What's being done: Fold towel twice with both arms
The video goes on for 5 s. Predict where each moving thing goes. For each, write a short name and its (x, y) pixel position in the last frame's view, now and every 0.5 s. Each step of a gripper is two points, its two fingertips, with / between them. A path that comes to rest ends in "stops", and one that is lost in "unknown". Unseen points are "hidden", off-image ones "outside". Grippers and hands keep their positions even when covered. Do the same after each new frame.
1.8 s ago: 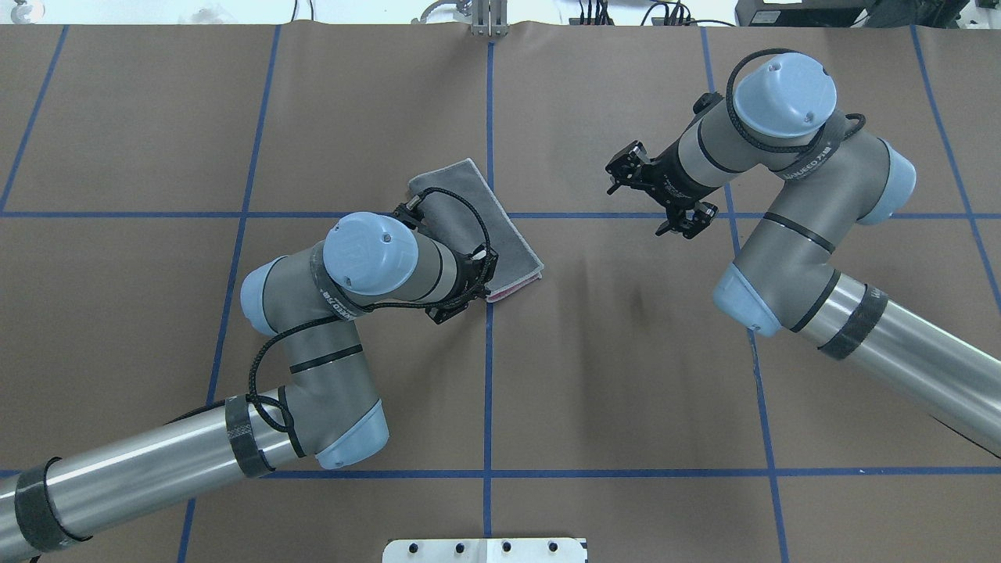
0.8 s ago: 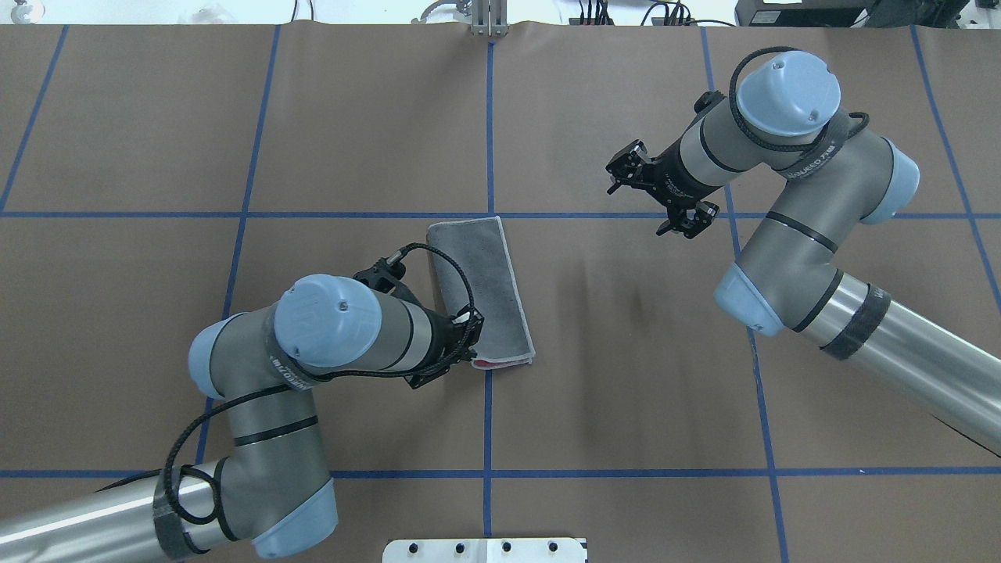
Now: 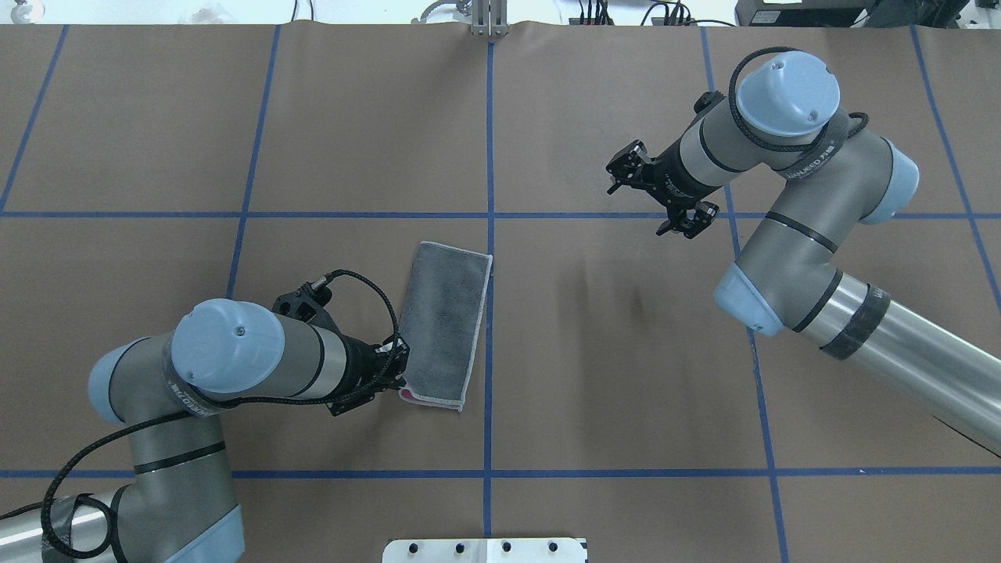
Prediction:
robot's left gripper: (401, 381)/(401, 380) (399, 382)/(399, 382) (393, 382)/(394, 381) (370, 385)/(381, 375) (376, 382)/(390, 369) (377, 392)/(391, 380) (390, 401)/(404, 389) (384, 399)/(398, 388) (384, 398)/(391, 392) (388, 396)/(388, 395) (377, 400)/(377, 400)

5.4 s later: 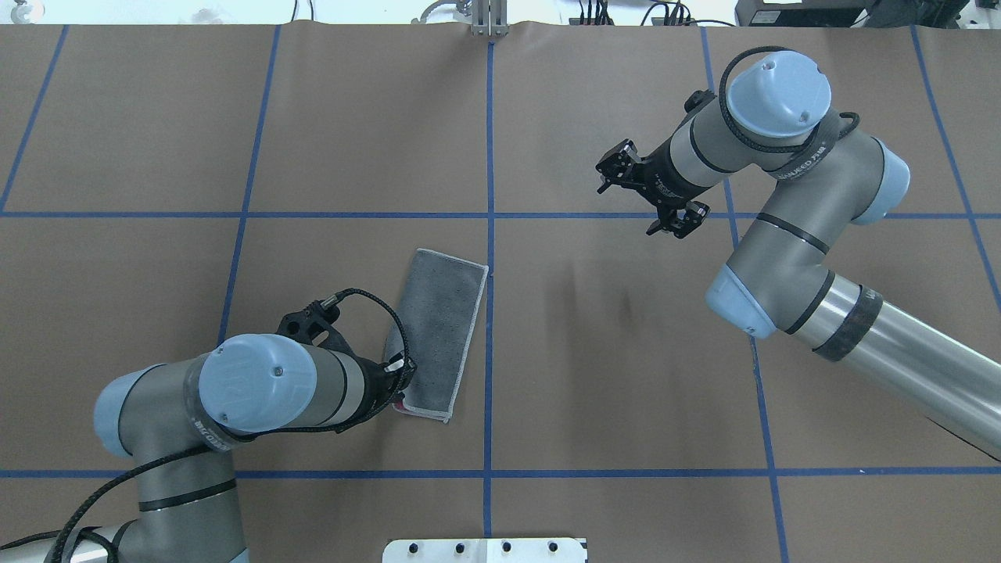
grey and pink towel: (436, 333) (441, 318) (444, 306) (444, 292) (442, 283) stops
robot's left gripper: (398, 393)/(398, 393) (441, 346)/(441, 345) (446, 283)/(447, 283) (443, 249)/(443, 249) (431, 241)/(439, 231) (410, 234)/(444, 194) (389, 220)/(426, 174) (322, 249)/(361, 204) (297, 261)/(338, 217) stops
robot's right gripper: (603, 191)/(648, 229) (606, 192)/(651, 229) (608, 194)/(653, 231) (609, 195)/(654, 232) (607, 197)/(653, 233) (604, 196)/(649, 233) (574, 203)/(620, 239) (512, 234)/(559, 268) (475, 246)/(518, 278) (463, 256)/(499, 284) (463, 260)/(495, 284)

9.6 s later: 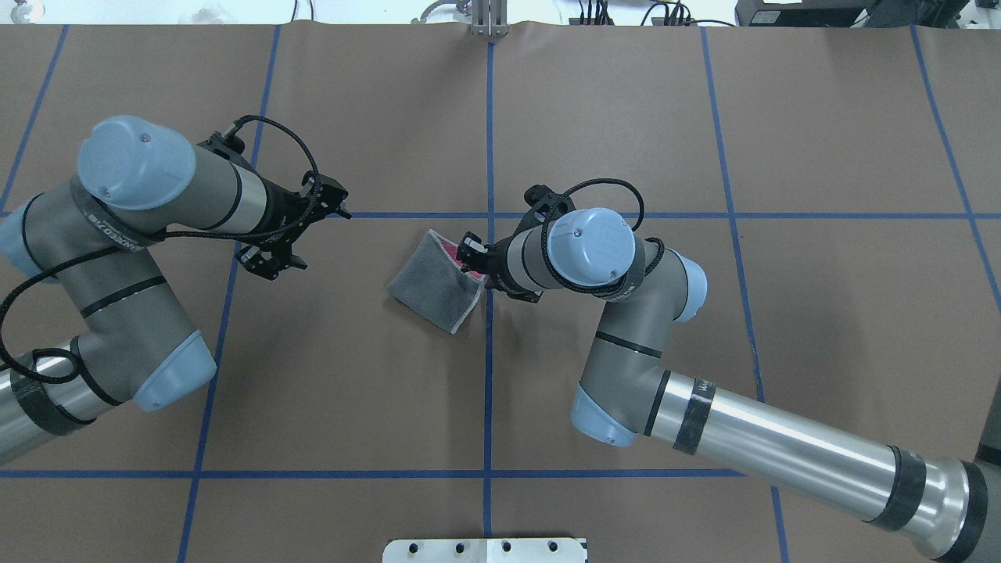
robot's left gripper: (304, 262)/(344, 217) (306, 262)/(347, 217) (308, 262)/(348, 216) (310, 261)/(350, 215) (310, 260)/(351, 215) (311, 260)/(351, 215) (312, 260)/(352, 214) (312, 260)/(352, 214) (312, 260)/(352, 214) (328, 255)/(367, 208) (401, 232)/(439, 185)
robot's right gripper: (469, 269)/(490, 284) (469, 270)/(487, 283) (471, 275)/(489, 287) (471, 280)/(485, 289) (474, 283)/(481, 287) (473, 279)/(474, 280) (481, 253)/(482, 254) (486, 251)/(488, 252) (482, 248)/(492, 254) (480, 229)/(500, 241) (554, 185)/(595, 215)

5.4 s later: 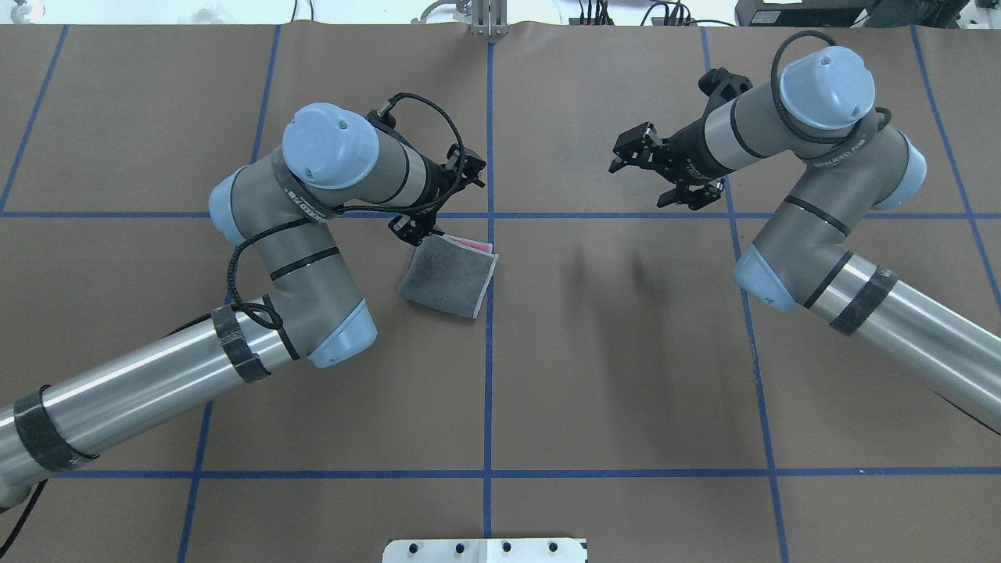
robot's left gripper: (439, 229)/(476, 186) (446, 237)/(485, 197) (434, 232)/(473, 193) (421, 235)/(459, 197) (412, 240)/(449, 202) (404, 233)/(442, 195) (407, 234)/(445, 193) (418, 250)/(455, 209) (419, 271)/(457, 231) (406, 273)/(444, 234) (394, 263)/(432, 223)
robot's right gripper: (613, 169)/(657, 201) (633, 164)/(677, 195) (636, 166)/(680, 197) (640, 169)/(683, 199) stops

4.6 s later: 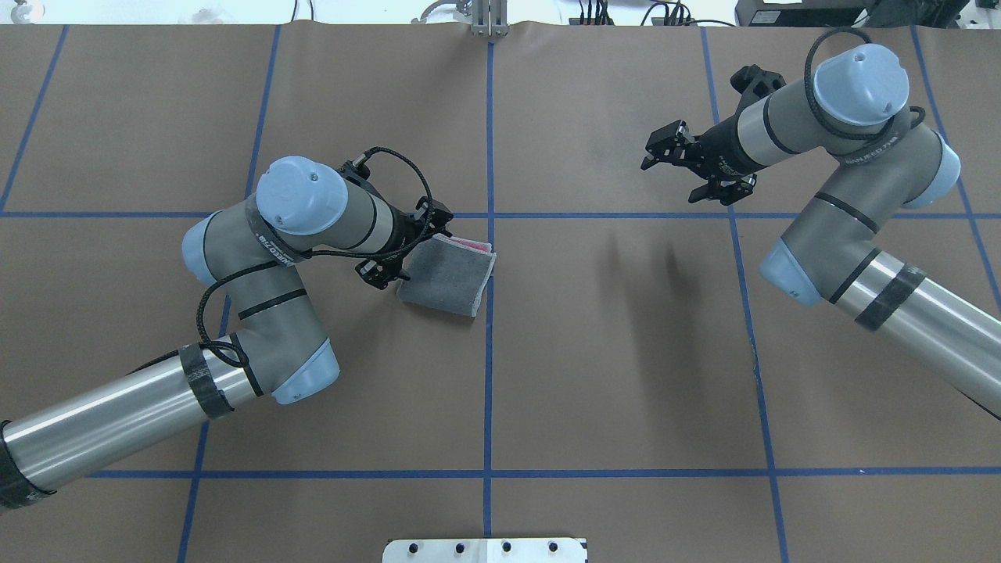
robot's left gripper: (405, 272)/(443, 233) (393, 262)/(431, 222) (387, 246)/(426, 204) (297, 223)/(349, 192) (119, 229)/(186, 224) outside/(15, 233) outside outside outside outside outside
robot's right gripper: (645, 166)/(689, 197) (645, 166)/(689, 197) (653, 158)/(697, 188) (709, 138)/(757, 158) (821, 143)/(878, 147) (976, 181)/outside outside outside stops

